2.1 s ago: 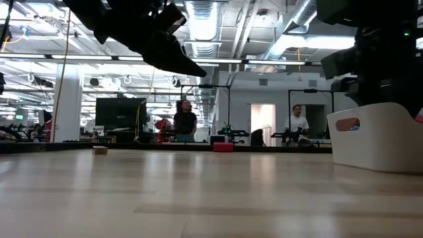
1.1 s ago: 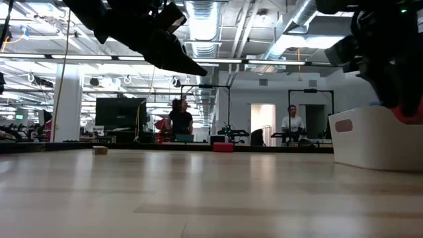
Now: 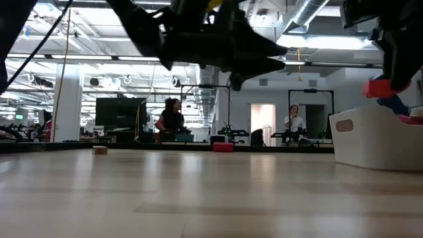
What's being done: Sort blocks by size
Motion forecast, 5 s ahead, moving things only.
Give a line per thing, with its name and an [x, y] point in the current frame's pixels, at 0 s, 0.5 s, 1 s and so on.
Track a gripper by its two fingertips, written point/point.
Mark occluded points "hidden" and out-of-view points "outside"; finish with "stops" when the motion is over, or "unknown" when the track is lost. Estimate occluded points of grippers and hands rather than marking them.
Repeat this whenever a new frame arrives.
red curved block: [385, 87] [381, 81] [375, 77] [369, 75] [363, 74] [360, 74] [358, 70] [356, 67] [355, 71] [355, 70] [355, 65]
blue studded block: [391, 101] [384, 96] [378, 94] [371, 93] [365, 92] [362, 91] [357, 90] [351, 93] [347, 118] [346, 128] [346, 128]
robot's left gripper: [284, 67]/[286, 55] [331, 72]/[333, 48] [345, 68]/[351, 52] [346, 66]/[356, 69] [346, 68]/[355, 71] [345, 73]/[353, 76] [347, 74]/[352, 76] [347, 71]/[352, 72] [343, 77]/[348, 77] [344, 78]/[349, 77] [349, 70]/[352, 72]
robot's right gripper: [398, 90]/[390, 88] [388, 84]/[383, 82] [380, 80]/[377, 79] [375, 78]/[371, 78] [366, 77]/[363, 77] [362, 77]/[360, 77] [358, 76]/[356, 76] [366, 78]/[365, 78] [393, 79]/[390, 79] [387, 68]/[379, 66] [367, 74]/[360, 71]

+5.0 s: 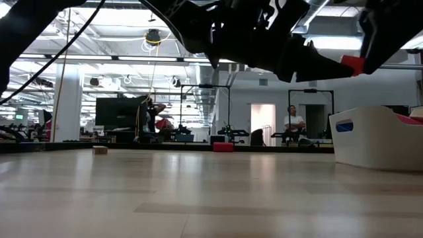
red curved block: [355, 65] [364, 65] [369, 65] hidden hidden hidden hidden hidden hidden hidden hidden
robot's left gripper: [349, 70]/[352, 72] [349, 66]/[353, 67] [307, 78]/[309, 78] [276, 111]/[272, 113] [189, 95]/[178, 95] [150, 92]/[141, 93] [131, 109]/[127, 115] [107, 117]/[97, 123] [107, 139]/[92, 144] [102, 148]/[88, 151] [102, 151]/[86, 152]
robot's right gripper: [367, 74]/[360, 71] [355, 77]/[350, 76] [408, 72]/[398, 73] outside outside [393, 81]/[391, 81] [278, 77]/[280, 77] [224, 71]/[228, 73] [232, 79]/[236, 80] stops

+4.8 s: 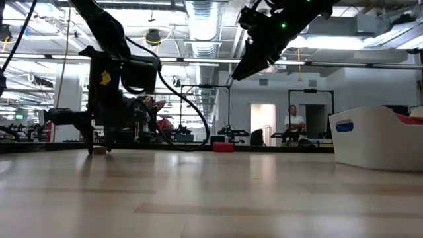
long wooden block: [100, 150] [113, 141] [153, 108] [198, 58] [218, 38] [234, 45] [286, 68] [362, 102] hidden hidden hidden
robot's left gripper: [102, 150]/[86, 152] [98, 151]/[89, 152] [160, 106]/[155, 107] [206, 41]/[206, 38] [215, 19]/[215, 16] [232, 26]/[233, 23] [209, 44]/[206, 38] [141, 81]/[117, 77] [52, 89]/outside outside outside
robot's right gripper: [231, 77]/[235, 79] [232, 77]/[235, 78] [272, 80]/[275, 83] [243, 60]/[245, 63] [224, 55]/[227, 58] [222, 49]/[224, 51] [262, 57]/[263, 61] [363, 99]/[368, 101] [334, 84]/[345, 87] [333, 88]/[344, 88] [340, 86]/[347, 86]

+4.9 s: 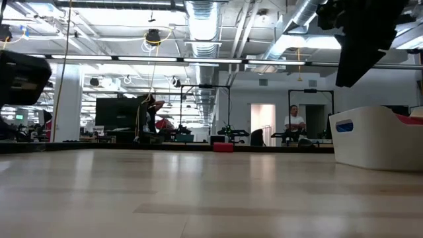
red studded block: hidden hidden [150, 116] [189, 77] [219, 41] [225, 17] [227, 17] [292, 47] [360, 93] hidden hidden
robot's left gripper: outside outside [155, 121]/[143, 129] [218, 50]/[221, 54] [219, 47]/[222, 49] [230, 21]/[231, 16] [230, 20]/[232, 13] [210, 45]/[211, 40] [194, 72]/[193, 74] [193, 85]/[193, 91] [198, 91]/[199, 96]
robot's right gripper: [338, 87]/[346, 87] [332, 76]/[339, 79] [309, 26]/[311, 39] [263, 21]/[275, 42] [231, 7]/[243, 26] outside/[229, 3] outside/[219, 7] [259, 11]/[262, 19] [342, 80]/[350, 85] [302, 78]/[310, 81] [239, 113]/[246, 116]

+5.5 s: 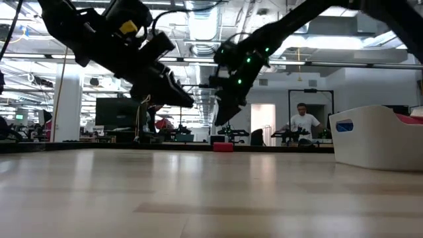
red rectangular block: [223, 147] [223, 147] [223, 147] [224, 147] [226, 147] [255, 137] [305, 104] [378, 110] hidden hidden hidden
robot's left gripper: [194, 102]/[193, 107] [183, 116]/[183, 119] [183, 115]/[184, 118] [186, 111]/[186, 115] [183, 115]/[184, 118] [180, 118]/[181, 122] [180, 119]/[180, 123] [186, 108]/[187, 112] [190, 98]/[191, 102] [162, 58]/[163, 57] [141, 62]/[143, 60]
robot's right gripper: [214, 125]/[218, 124] [223, 135]/[225, 134] [218, 131]/[222, 131] [224, 150]/[227, 149] [226, 152]/[228, 151] [249, 142]/[250, 143] [319, 106]/[318, 110] [386, 105]/[386, 108] [382, 89]/[382, 95] [351, 80]/[348, 89] [337, 63]/[334, 70]

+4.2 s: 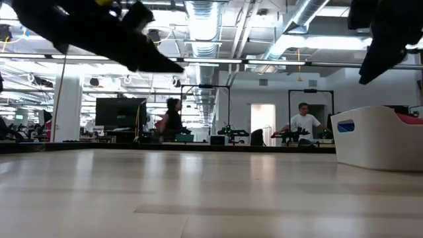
robot's left gripper: [185, 74]/[185, 74] [147, 58]/[149, 57] [143, 69]/[144, 67] [138, 74]/[138, 73] [127, 83]/[127, 83] [125, 87]/[126, 87] [113, 118]/[113, 118] [115, 115]/[115, 115] [116, 109]/[116, 108] [118, 92]/[119, 91] [118, 92]/[118, 92]
robot's right gripper: [360, 74]/[360, 83] [337, 62]/[334, 72] [328, 41]/[327, 47] [323, 53]/[322, 55] [321, 63]/[321, 66] [321, 74]/[321, 77] stops

